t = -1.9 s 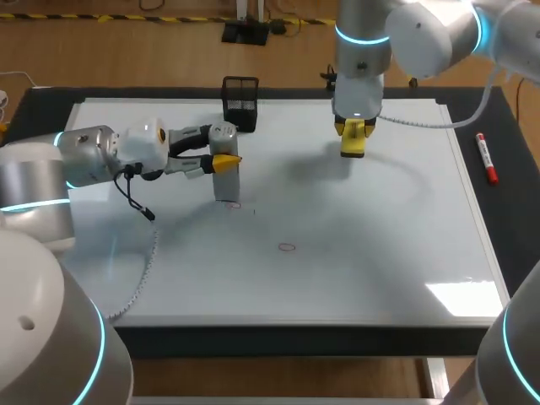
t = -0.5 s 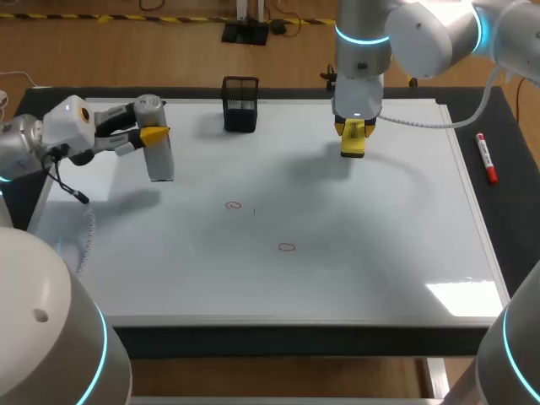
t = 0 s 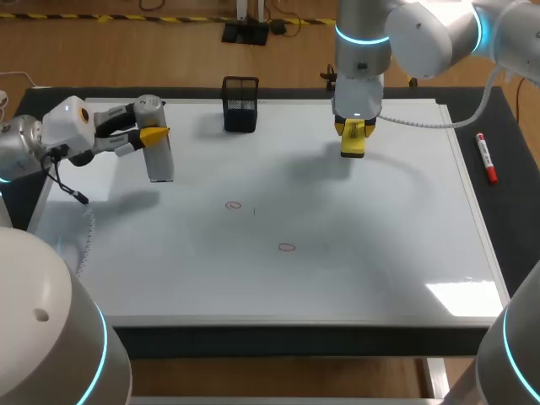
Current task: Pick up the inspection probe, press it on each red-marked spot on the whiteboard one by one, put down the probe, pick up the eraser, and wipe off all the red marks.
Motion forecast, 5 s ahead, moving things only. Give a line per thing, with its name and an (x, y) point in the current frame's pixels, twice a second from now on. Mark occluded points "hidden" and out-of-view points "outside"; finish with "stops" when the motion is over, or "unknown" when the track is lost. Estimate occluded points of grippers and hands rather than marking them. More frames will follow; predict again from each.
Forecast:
yellow whiteboard eraser: (354, 136) (349, 141) (309, 156) (257, 181) (226, 188) (225, 191) (229, 194) (235, 195) (247, 192) (249, 190) (233, 196)
robot's right gripper: (355, 132) (353, 137) (307, 151) (255, 174) (226, 182) (224, 184) (228, 188) (233, 189) (248, 186) (253, 181) (231, 187)

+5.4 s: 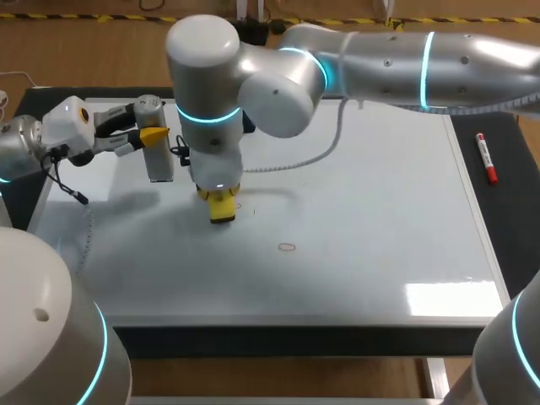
silver cylindrical inspection probe: (155, 138) (155, 138) (155, 138) (155, 138) (155, 138) (155, 138) (155, 138) (157, 139) (176, 148) (225, 172) (263, 196)
yellow whiteboard eraser: (220, 201) (220, 204) (233, 202) (253, 199) (272, 179) (300, 163) (336, 152) stops
robot's left gripper: (158, 115) (158, 115) (158, 115) (158, 115) (158, 115) (158, 115) (158, 115) (158, 115) (180, 123) (235, 154) (279, 178)
robot's right gripper: (220, 193) (220, 198) (233, 196) (255, 192) (266, 174) (306, 154) (337, 148) stops

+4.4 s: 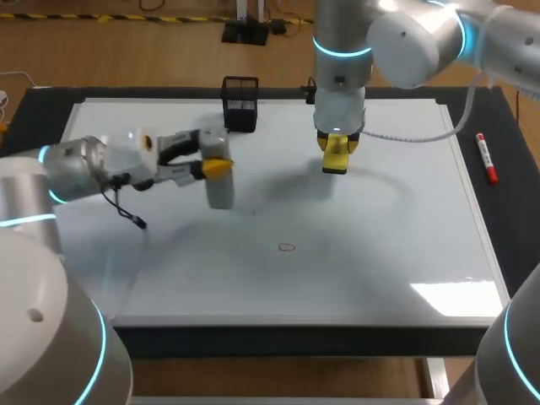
silver cylindrical inspection probe: (217, 167) (255, 191) (282, 206) (287, 209) (289, 209) (287, 207) (273, 193) (259, 178) (214, 156) (184, 156) (178, 157)
robot's left gripper: (223, 145) (273, 175) (290, 184) (298, 186) (300, 190) (300, 190) (298, 182) (267, 155) (220, 133) (187, 133) (179, 134)

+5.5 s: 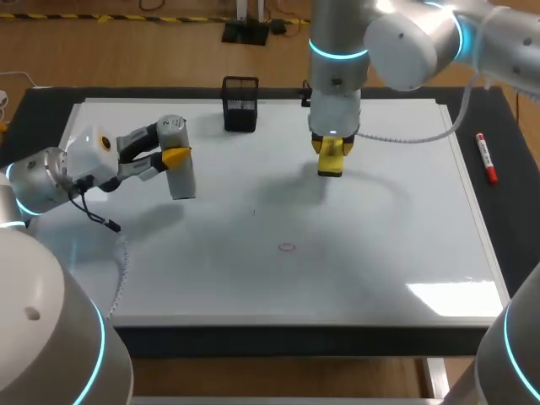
yellow whiteboard eraser: (332, 154) (306, 184) (284, 218) (273, 240) (276, 247) (288, 246) (302, 245) (312, 243) (314, 237) (316, 230) (313, 179)
robot's right gripper: (333, 150) (307, 179) (283, 212) (271, 234) (276, 240) (287, 238) (305, 238) (314, 236) (316, 231) (316, 223) (314, 175)

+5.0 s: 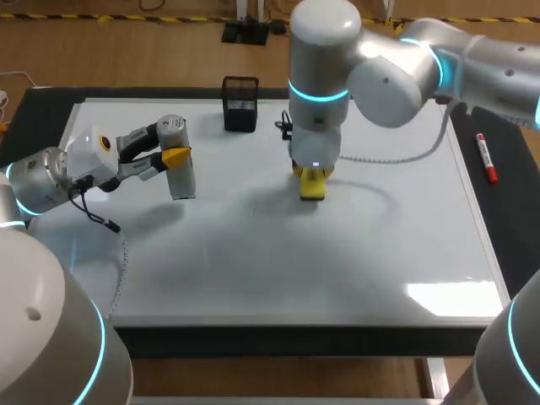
silver cylindrical inspection probe: (178, 157) (178, 157) (178, 157) (178, 157) (178, 157) (178, 157) (178, 157) (178, 157) (178, 157) (178, 157) (183, 128)
yellow whiteboard eraser: (313, 179) (303, 142) (300, 122) stops
robot's left gripper: (179, 134) (179, 134) (179, 134) (179, 134) (179, 134) (179, 134) (179, 134) (179, 134) (179, 134) (179, 134) (183, 116)
robot's right gripper: (314, 175) (305, 139) (302, 117) (299, 116) (300, 116) (307, 114) (326, 100) (343, 84) (363, 68) stops

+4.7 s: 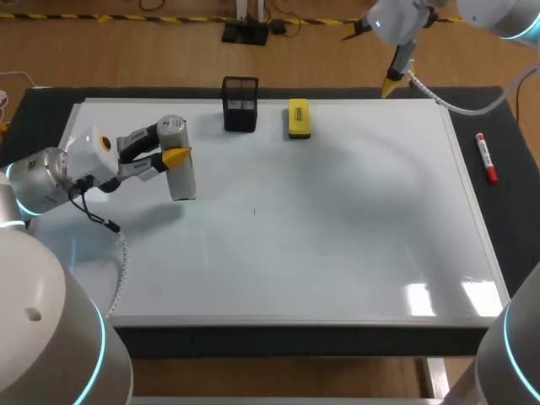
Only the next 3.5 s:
silver cylindrical inspection probe: (178, 158) (186, 109) (198, 74) (213, 62) (229, 50) (236, 53) (238, 61) (238, 69)
robot's left gripper: (179, 135) (185, 91) (202, 33) (223, 14) (235, 21) (240, 28) (240, 35) (243, 45)

